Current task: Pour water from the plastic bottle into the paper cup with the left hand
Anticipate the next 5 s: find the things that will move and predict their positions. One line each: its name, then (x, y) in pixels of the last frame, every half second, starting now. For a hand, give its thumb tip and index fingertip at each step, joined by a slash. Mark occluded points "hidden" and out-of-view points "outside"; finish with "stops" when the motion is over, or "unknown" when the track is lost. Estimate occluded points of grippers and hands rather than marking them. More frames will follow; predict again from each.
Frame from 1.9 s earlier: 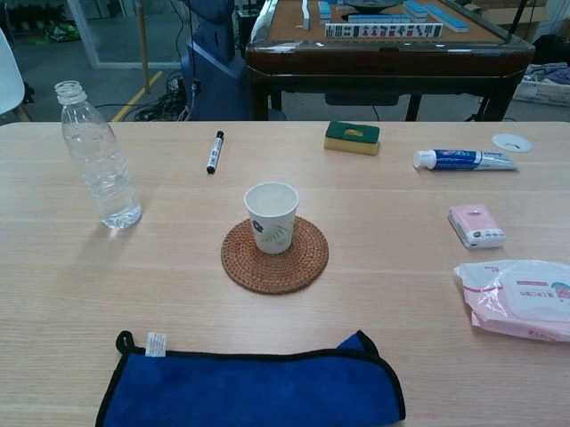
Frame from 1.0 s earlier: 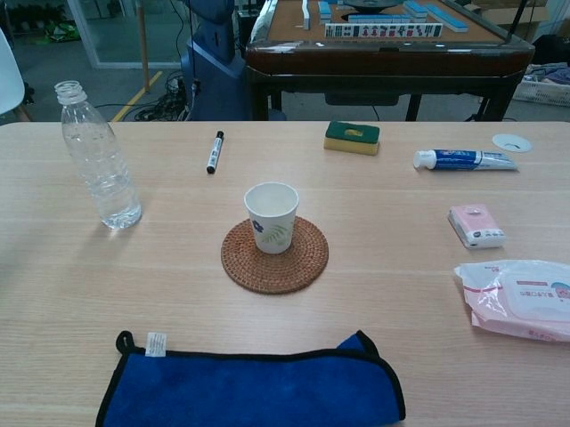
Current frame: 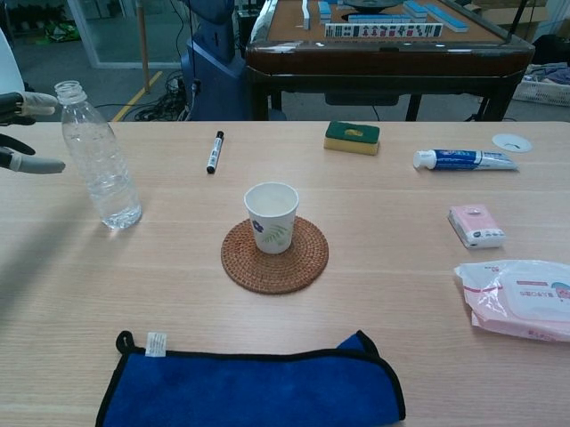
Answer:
clear plastic water bottle: (99, 159) (99, 159) (104, 159) (113, 159) (118, 159) (121, 159) (123, 159) (125, 161) (129, 156) (133, 160) (138, 175)
left robot hand: (64, 166)/(56, 103) (95, 168)/(84, 122) (116, 165)/(102, 125) (134, 164)/(117, 127) (144, 166)/(124, 130) (152, 168)/(128, 132) (157, 170)/(132, 139) (160, 169)/(136, 143) (167, 166)/(143, 134) (169, 184)/(152, 136) (167, 207)/(160, 150)

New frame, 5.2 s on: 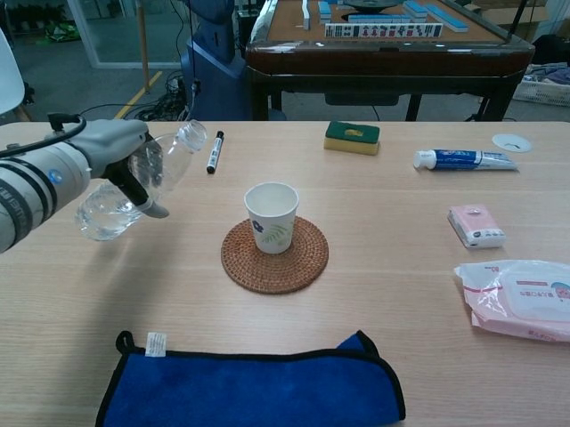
clear plastic water bottle: (140, 182) (145, 183) (156, 181) (158, 178) (154, 176) (152, 177) (148, 172) (146, 167) (144, 164) (146, 164) (150, 164)
left robot hand: (167, 214)/(163, 156) (170, 215)/(174, 155) (173, 216)/(182, 156) (172, 214)/(183, 156) (168, 213)/(180, 157) (164, 215)/(178, 160) (159, 210)/(177, 159) (156, 207)/(176, 157) (152, 204)/(175, 155) (153, 204)/(178, 156) (156, 205)/(182, 157)

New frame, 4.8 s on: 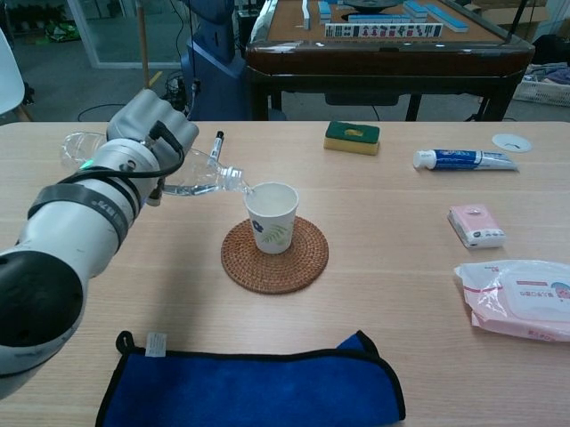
clear plastic water bottle: (149, 164) (152, 165) (166, 176) (181, 178) (177, 168) (154, 156) (134, 151) (121, 155) (116, 165) (118, 174) (118, 173)
left robot hand: (154, 205)/(180, 157) (159, 206)/(184, 158) (174, 215)/(195, 163) (192, 215)/(202, 158) (203, 199)/(194, 146) (191, 176)/(168, 135) (173, 163)/(145, 131) (161, 168)/(132, 136) (154, 178)/(126, 145) (154, 188)/(126, 157) (148, 190)/(123, 149)

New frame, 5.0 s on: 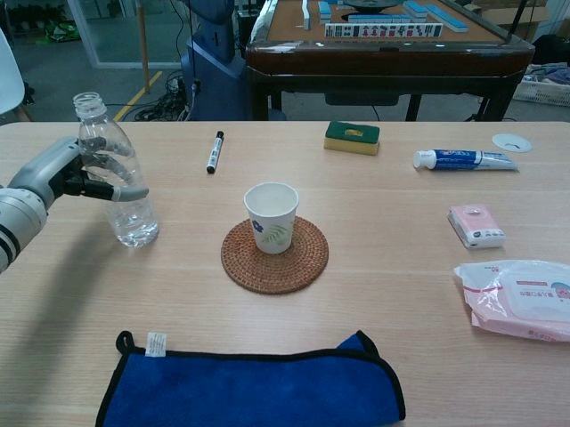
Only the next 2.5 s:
left robot hand: (148, 190)/(123, 149) (147, 190)/(120, 144) (125, 196)/(107, 140) (77, 198)/(72, 136) (0, 205)/(2, 145) outside

